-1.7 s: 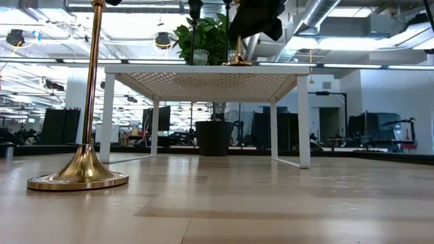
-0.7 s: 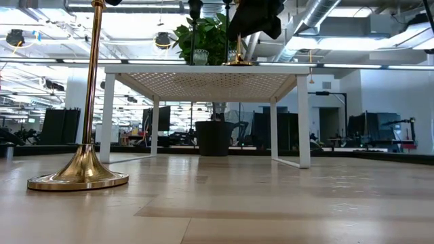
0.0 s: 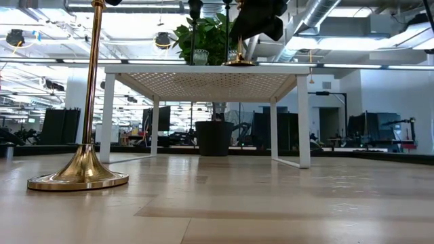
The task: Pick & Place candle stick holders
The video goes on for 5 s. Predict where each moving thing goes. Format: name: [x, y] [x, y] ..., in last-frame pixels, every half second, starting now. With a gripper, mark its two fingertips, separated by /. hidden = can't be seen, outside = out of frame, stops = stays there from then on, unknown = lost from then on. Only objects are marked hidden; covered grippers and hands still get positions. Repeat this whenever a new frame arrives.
right gripper: [231, 36]/[237, 41] [256, 35]/[257, 26] [278, 31]/[277, 15] [278, 23]/[286, 19] [271, 36]/[277, 34] [252, 22]/[259, 22] [244, 13]/[250, 14] [246, 16]/[252, 18] [245, 30]/[252, 36] [235, 25]/[241, 32] [233, 23]/[238, 29]

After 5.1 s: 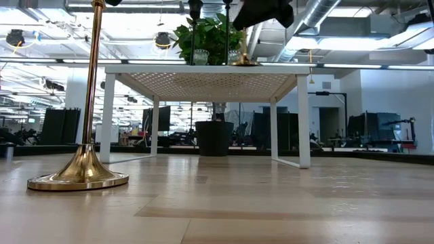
short gold candlestick holder: [244, 34] [265, 39] [264, 46] [264, 49] stops
right gripper: [234, 24]/[239, 29] [256, 36]/[260, 39] [257, 49]/[261, 52] [257, 52]/[261, 54] [256, 53]/[260, 56] [258, 53]/[263, 57] [265, 55]/[271, 62] [305, 56]/[314, 57] [322, 26]/[337, 24] outside outside

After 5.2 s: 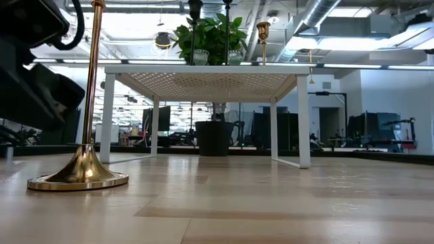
tall gold candlestick holder: [89, 106] [94, 105] [100, 100] [111, 74] [122, 48] [166, 17] [191, 17] [204, 15] [214, 15] [231, 17] [248, 19]
left gripper: [61, 126]/[83, 95] [94, 125]/[94, 96] [122, 117]/[106, 92] [127, 76]/[120, 65] [132, 35]/[135, 38] outside outside outside outside outside outside

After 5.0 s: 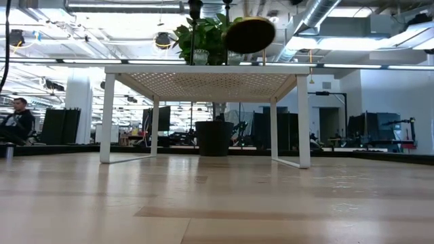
tall gold candlestick holder: [248, 19] [274, 27] [271, 27] [264, 31] stops
right gripper: outside outside [263, 9]/[269, 14] [256, 24]/[260, 26] [253, 25]/[262, 29] outside outside outside outside outside outside

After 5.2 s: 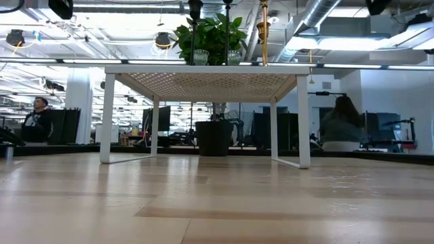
left gripper: outside outside [92, 0]/[80, 24] [95, 0]/[79, 28] [104, 0]/[77, 32] [109, 6]/[75, 36] [108, 19]/[72, 44] [104, 35]/[69, 54] [101, 51]/[65, 63] stops
right gripper: outside outside outside outside outside [381, 0]/[403, 31] [374, 19]/[399, 48] [362, 50]/[392, 76] [351, 81]/[384, 104] stops

